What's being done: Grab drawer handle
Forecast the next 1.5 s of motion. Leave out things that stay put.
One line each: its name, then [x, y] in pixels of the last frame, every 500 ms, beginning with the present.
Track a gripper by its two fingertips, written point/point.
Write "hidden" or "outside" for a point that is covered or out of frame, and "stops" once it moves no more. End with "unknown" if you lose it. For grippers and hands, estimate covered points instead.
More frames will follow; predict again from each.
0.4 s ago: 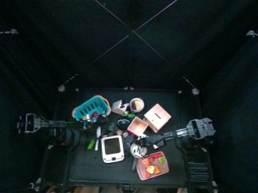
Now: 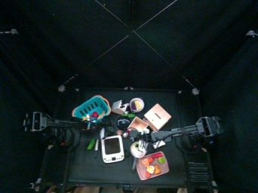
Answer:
left gripper: [112, 135]/[113, 125] [121, 137]/[123, 126] [126, 139]/[129, 127] [127, 139]/[131, 128]
right gripper: [137, 149]/[135, 138] [146, 135]/[150, 123] [152, 131]/[158, 120] [154, 131]/[160, 120]

